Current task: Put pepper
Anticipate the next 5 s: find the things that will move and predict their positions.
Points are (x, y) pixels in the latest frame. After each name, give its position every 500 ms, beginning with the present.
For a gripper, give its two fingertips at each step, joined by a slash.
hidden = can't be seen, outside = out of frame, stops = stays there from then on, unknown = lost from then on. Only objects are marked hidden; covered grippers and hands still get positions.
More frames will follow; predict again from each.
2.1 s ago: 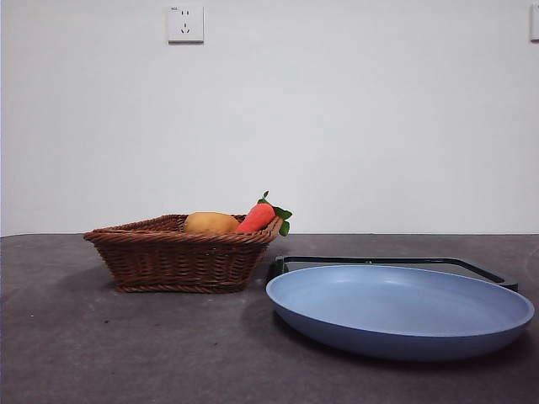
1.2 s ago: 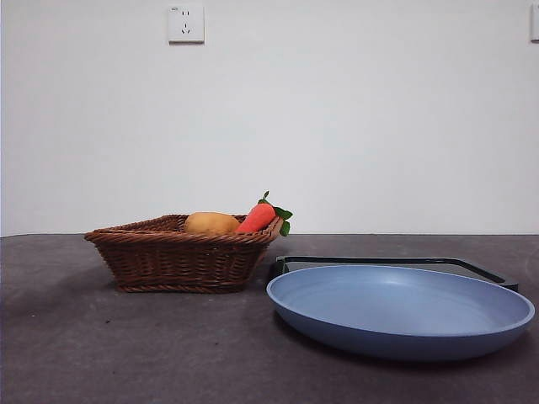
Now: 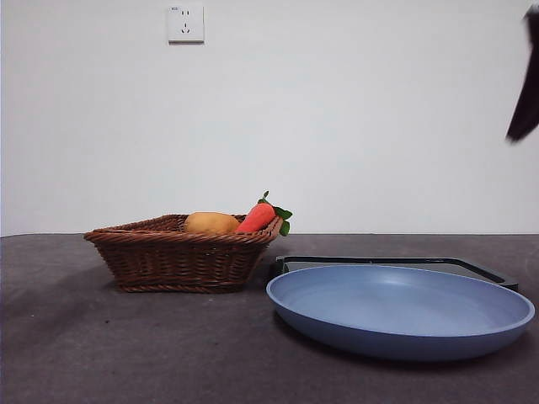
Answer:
blue plate: (400, 311) (400, 311) (397, 307) (412, 214) (444, 119) (449, 112) (450, 114) (450, 114) (434, 142) (403, 204) (400, 203)
green pepper: hidden hidden hidden hidden hidden hidden hidden hidden (213, 150) (306, 127) (357, 181)
left gripper: outside outside outside (40, 119)/(88, 84) (142, 177)/(189, 167) (162, 244)/(207, 238) (161, 263)/(204, 257) (174, 262)/(200, 257) (192, 161)/(213, 151) (284, 131)/(316, 134) (334, 181)/(365, 181)
right gripper: (510, 141)/(537, 153) (469, 278)/(512, 292) (482, 300)/(494, 302) (497, 197)/(506, 203) (537, 102)/(537, 110) outside outside outside (531, 129)/(537, 137) (491, 200)/(500, 206) (490, 200)/(500, 206)

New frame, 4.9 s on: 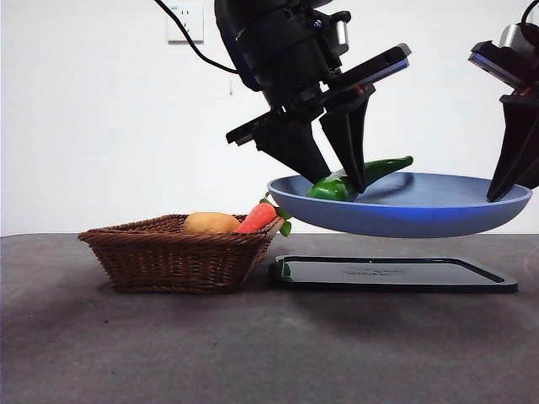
blue plate: (400, 204) (401, 201) (392, 228) (387, 255) stops
green pepper: (355, 179) (362, 186) (364, 218) (367, 249) stops
left gripper: (332, 187)/(361, 192) (338, 168)/(376, 156) outside outside outside outside outside outside outside outside outside
right gripper: (490, 200)/(499, 206) (491, 200)/(500, 206) (471, 225)/(478, 230) (455, 254)/(462, 257) (448, 257)/(472, 265) outside outside outside outside outside outside

